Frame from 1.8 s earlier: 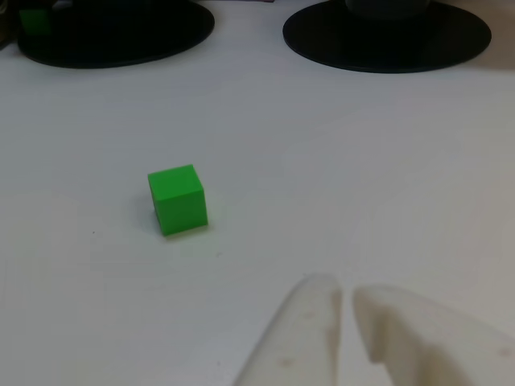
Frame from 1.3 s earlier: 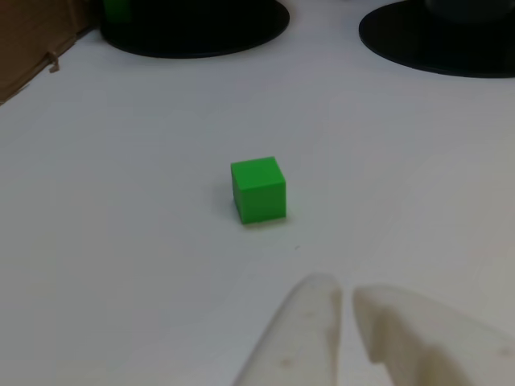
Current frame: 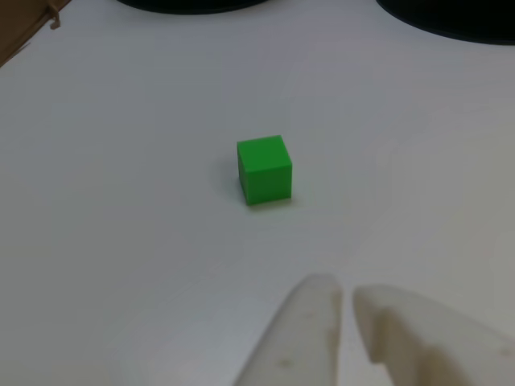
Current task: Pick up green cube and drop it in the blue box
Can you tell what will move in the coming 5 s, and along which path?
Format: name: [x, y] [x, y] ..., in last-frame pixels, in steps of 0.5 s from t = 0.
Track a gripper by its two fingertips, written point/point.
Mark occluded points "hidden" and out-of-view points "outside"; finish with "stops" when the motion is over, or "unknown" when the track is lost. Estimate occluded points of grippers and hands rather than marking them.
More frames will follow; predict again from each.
green cube: [264, 170] [264, 252] [279, 271] [285, 251] [289, 225] [292, 208] [294, 192] [323, 201] [368, 227] [414, 253] [431, 271]
white robot gripper: [327, 277]/[362, 288] [327, 277]/[362, 288] [327, 277]/[437, 279] [327, 277]/[479, 280] [327, 277]/[509, 285] [327, 277]/[513, 288] [327, 277]/[513, 292] stops

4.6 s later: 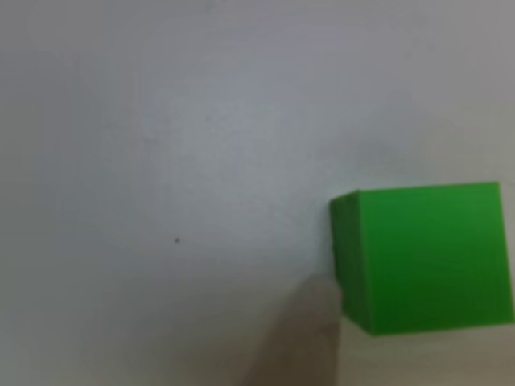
green cube: [423, 258] [434, 275] [442, 288] [450, 290] [477, 304] [488, 307] [499, 310] [467, 310] [454, 309] [446, 308] [441, 309]
white robot gripper: [327, 277]/[513, 294] [327, 277]/[513, 294] [327, 277]/[513, 294] [327, 277]/[513, 294] [327, 277]/[513, 294] [327, 277]/[513, 294] [327, 277]/[513, 294] [327, 277]/[513, 291] [327, 277]/[513, 285] [327, 277]/[513, 279] [327, 277]/[513, 277]

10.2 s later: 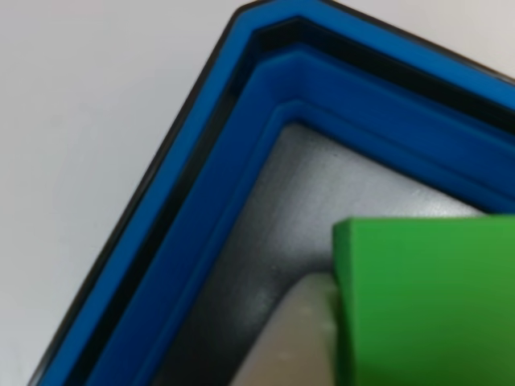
green cube: [441, 309] [404, 284] [311, 223] [304, 223] [296, 203] [281, 98] [268, 4] [304, 31] [360, 21] [407, 14] [409, 24]

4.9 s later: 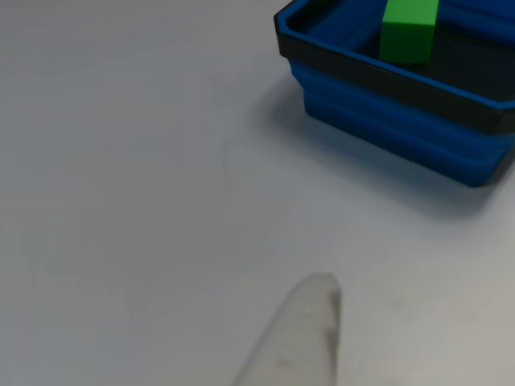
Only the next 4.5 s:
white robot gripper: [327, 277]/[513, 285] [327, 277]/[513, 279] [327, 277]/[415, 281] [327, 277]/[387, 285] stops

